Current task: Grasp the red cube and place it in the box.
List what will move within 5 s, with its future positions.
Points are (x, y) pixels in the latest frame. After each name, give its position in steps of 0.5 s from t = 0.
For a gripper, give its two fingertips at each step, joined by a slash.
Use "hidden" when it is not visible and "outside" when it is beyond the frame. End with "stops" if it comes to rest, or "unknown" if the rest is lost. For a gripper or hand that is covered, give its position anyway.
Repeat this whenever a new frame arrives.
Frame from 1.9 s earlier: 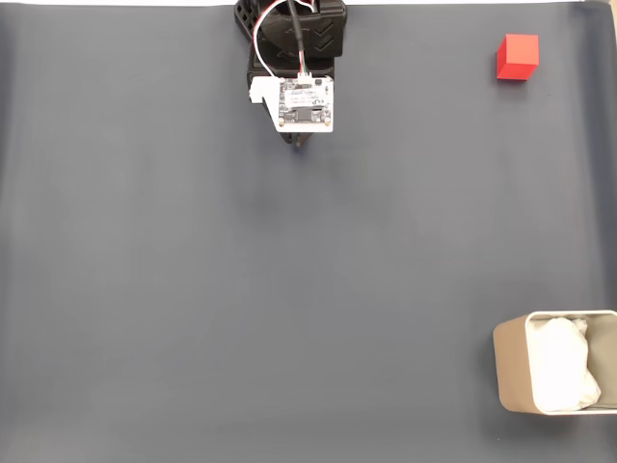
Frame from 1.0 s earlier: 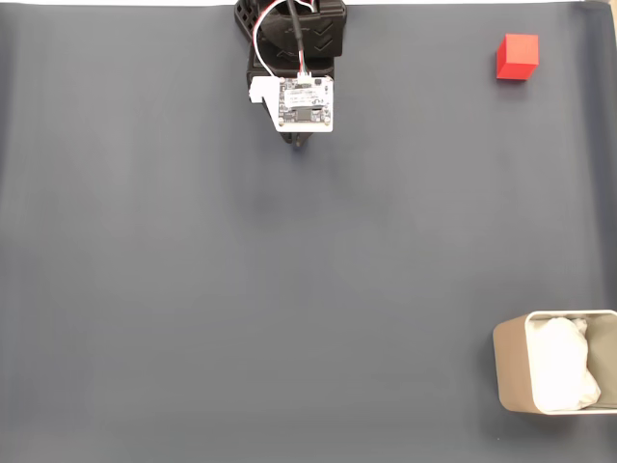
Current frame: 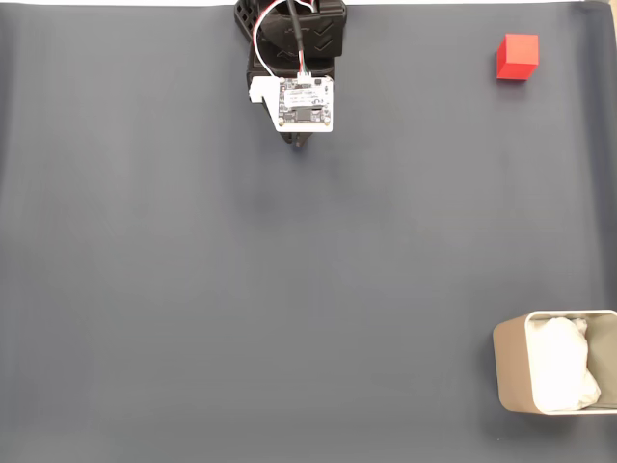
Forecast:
black robot gripper: (289, 143)/(299, 145) (291, 167)/(302, 169) (294, 181)/(306, 183) (304, 181)/(317, 182) (354, 168)/(366, 167) (400, 149)/(412, 146) (436, 120)/(447, 113) (460, 91)/(471, 80) (482, 68)/(488, 47) (495, 57)/(498, 27) (494, 63)/(500, 26)

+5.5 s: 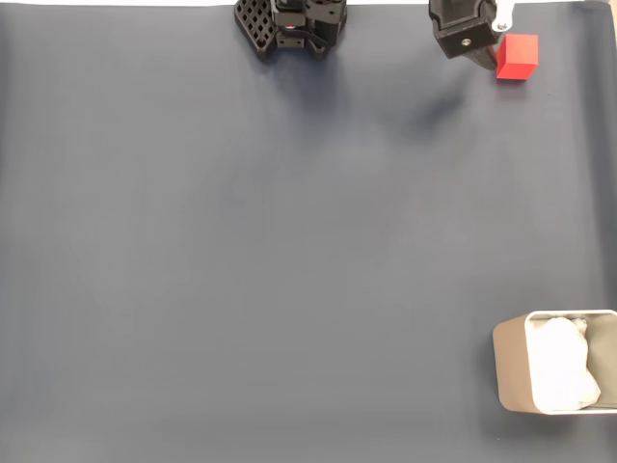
red cube: (518, 57) (518, 57) (518, 57) (518, 57) (518, 57) (518, 56) (519, 54) (521, 59) (523, 66) (528, 88) (536, 133)
black robot gripper: (494, 68)/(501, 25) (499, 76)/(507, 30) (503, 80)/(511, 32) (509, 84)/(517, 35) (518, 84)/(524, 35) (524, 80)/(528, 36) (522, 74)/(526, 40) (522, 78)/(528, 45) (522, 85)/(530, 51) (524, 107)/(536, 72) (528, 152)/(546, 116)

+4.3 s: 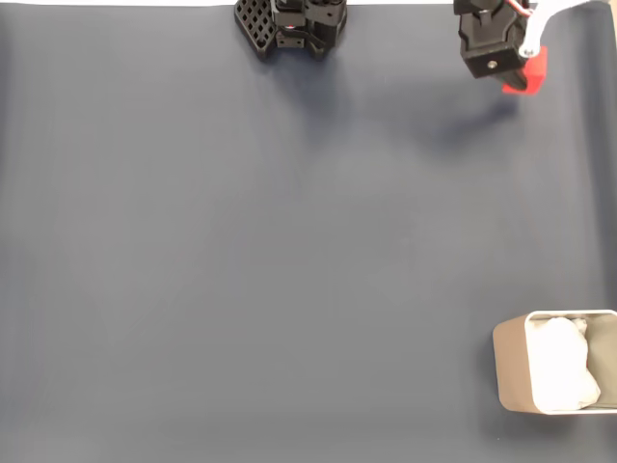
red cube: (524, 70) (533, 115) (541, 160) (563, 207) (566, 263) (574, 298) (584, 327) (593, 345) (586, 356) (577, 365) (565, 363)
black robot gripper: (523, 89)/(532, 55) (526, 134)/(542, 98) (530, 179)/(552, 142) (549, 226)/(576, 188) (550, 281)/(583, 241) (554, 316)/(590, 276) (563, 345)/(601, 306) (572, 363)/(611, 324) (564, 374)/(604, 336) (553, 381)/(595, 345) (551, 378)/(599, 337)

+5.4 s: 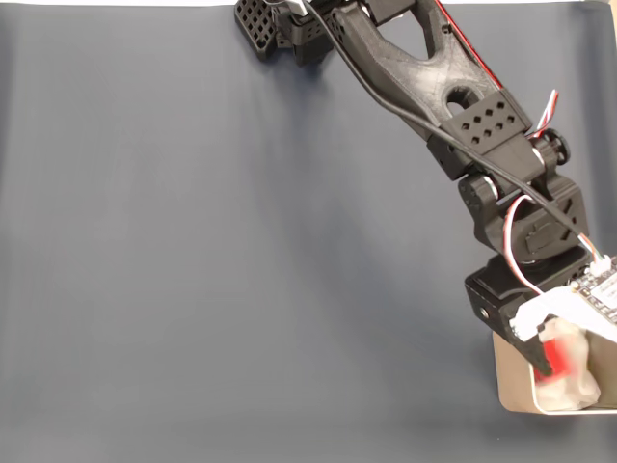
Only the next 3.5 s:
black robot gripper: (549, 374)/(605, 326) (546, 372)/(609, 317) (549, 374)/(610, 318) (493, 384)/(540, 343) (350, 407)/(364, 406) (303, 236)/(316, 237) (291, 184)/(302, 186) (284, 152)/(294, 155)

